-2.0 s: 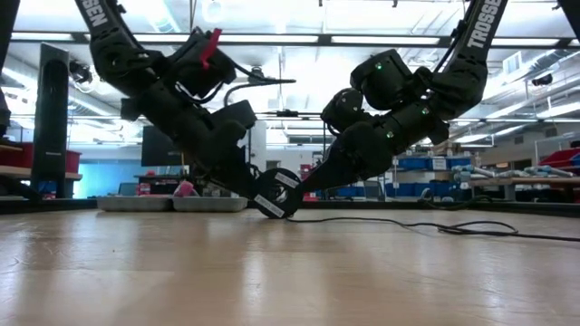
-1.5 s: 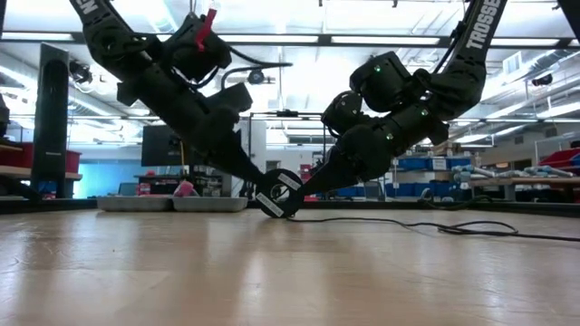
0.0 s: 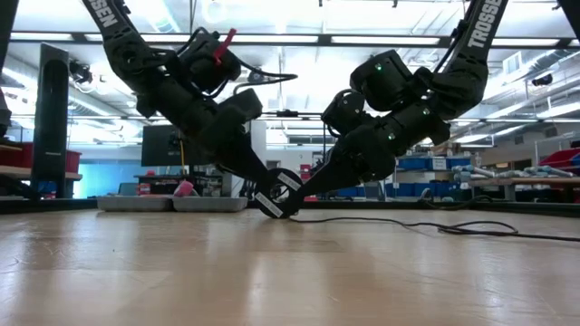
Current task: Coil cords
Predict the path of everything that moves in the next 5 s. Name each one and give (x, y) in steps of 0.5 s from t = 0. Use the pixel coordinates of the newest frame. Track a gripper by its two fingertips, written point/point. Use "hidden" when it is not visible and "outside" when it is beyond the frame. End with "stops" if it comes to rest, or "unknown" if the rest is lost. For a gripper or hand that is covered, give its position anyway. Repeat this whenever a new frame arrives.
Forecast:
black spool with white labels: (279, 194) (280, 193) (281, 192) (273, 189) (275, 178) (278, 171) (280, 168) (283, 156) (282, 158) (274, 174) (269, 183)
black cord: (444, 227) (444, 227) (444, 227) (444, 227) (444, 227) (444, 227) (444, 227) (443, 227) (432, 226) (413, 224) (409, 223)
robot's left gripper: (273, 185)/(274, 183) (275, 182)/(275, 182) (273, 184)/(273, 184) (260, 184)/(260, 184) (265, 169)/(265, 169) (267, 164)/(267, 164) (268, 161)/(268, 161) (271, 153)/(271, 153) (271, 148)/(271, 148) (258, 172)/(258, 172) (261, 175)/(261, 175)
robot's right gripper: (300, 193)/(300, 193) (300, 194)/(300, 194) (297, 188)/(298, 189) (341, 168)/(342, 171) (355, 190)/(356, 190) (337, 206)/(340, 204) (341, 217)/(343, 215) (336, 214)/(336, 214) (276, 218)/(276, 218) (254, 173)/(254, 173) (277, 158)/(278, 159)

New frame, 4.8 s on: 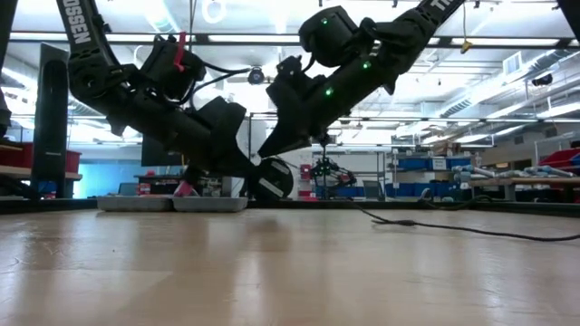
black spool with white labels: (270, 180) (267, 188) (268, 190) (270, 186) (274, 180) (277, 172) stops
black cord: (404, 223) (416, 222) (420, 222) stops
robot's left gripper: (259, 176)/(259, 176) (258, 181)/(258, 181) (257, 184)/(257, 184) (259, 179)/(259, 179) (262, 174)/(262, 174) (267, 165)/(267, 165) stops
robot's right gripper: (261, 153)/(261, 153) (291, 172)/(294, 173) (357, 194)/(358, 193) (329, 184)/(331, 185) (330, 190)/(336, 192) (337, 203)/(343, 206) (330, 200)/(335, 203) (329, 199)/(334, 205) (327, 198)/(333, 205) (321, 188)/(326, 196) (324, 191)/(329, 198)

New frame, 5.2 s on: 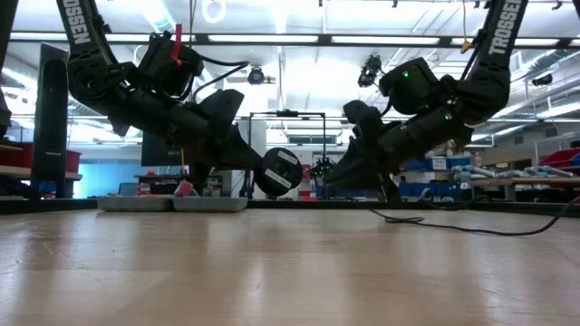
robot's right gripper: (324, 182)/(328, 189) (333, 191)/(337, 197) (335, 195)/(337, 199) (330, 184)/(332, 187) (323, 173)/(325, 177) (313, 147)/(314, 150) (311, 135)/(312, 141) (322, 169)/(329, 183) (331, 185)/(336, 197) (336, 195)/(338, 199) (323, 209)/(323, 209)

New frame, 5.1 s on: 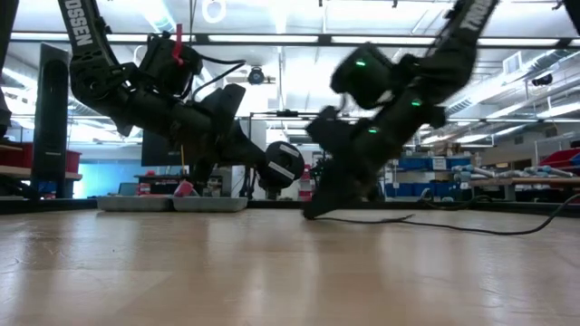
black spool with white labels: (281, 165) (276, 174) (271, 182) (266, 191) (266, 191) (267, 191) (267, 191) (267, 191) (269, 188) (277, 176) (275, 175)
robot's left gripper: (269, 159)/(269, 159) (262, 172)/(262, 172) (255, 186)/(255, 186) (255, 187)/(255, 187) (255, 187)/(255, 187) (256, 186)/(256, 186) (256, 186)/(256, 186) (257, 185)/(257, 185) (257, 185)/(257, 185) (267, 167)/(267, 167) (266, 165)/(266, 165)
robot's right gripper: (306, 218)/(306, 218) (254, 172)/(254, 172) (269, 157)/(269, 158) (344, 191)/(344, 191) (369, 178)/(369, 178) (332, 155)/(334, 159) (307, 171)/(311, 176) (315, 185)/(318, 188) (318, 180)/(318, 180) (336, 201)/(336, 201) (271, 210)/(271, 210)

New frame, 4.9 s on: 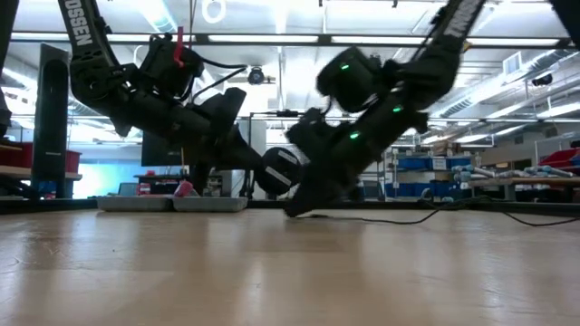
black spool with white labels: (277, 171) (265, 190) (263, 192) (263, 192) (263, 192) (265, 191) (265, 190) stops
black cord: (410, 223) (399, 207) stops
robot's left gripper: (267, 164)/(267, 164) (257, 181)/(257, 181) (254, 187)/(254, 187) (253, 188)/(253, 188) (253, 188)/(253, 188) (256, 185)/(256, 185) (257, 182)/(257, 182) (258, 180)/(258, 180) stops
robot's right gripper: (288, 215)/(288, 215) (245, 182)/(245, 182) (241, 166)/(242, 167) (282, 155)/(282, 155) (350, 156)/(351, 156) (364, 203)/(364, 203) (367, 207)/(368, 207) (349, 193)/(349, 193) (334, 177)/(335, 177) (324, 176)/(328, 176) (297, 205)/(302, 202)

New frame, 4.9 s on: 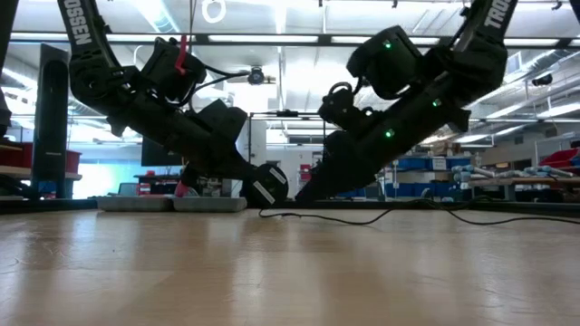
black cord: (397, 207) (397, 206) (398, 203) (398, 201) (399, 199) (412, 210) (417, 215) stops
robot's right gripper: (298, 199)/(303, 197) (288, 222)/(295, 218) (280, 213)/(280, 213) (254, 170)/(254, 170) (283, 140)/(283, 140) (328, 181)/(328, 181) (325, 204)/(325, 204) (337, 152)/(337, 152) (347, 161)/(348, 161) (353, 174)/(355, 172) (350, 195)/(351, 194)

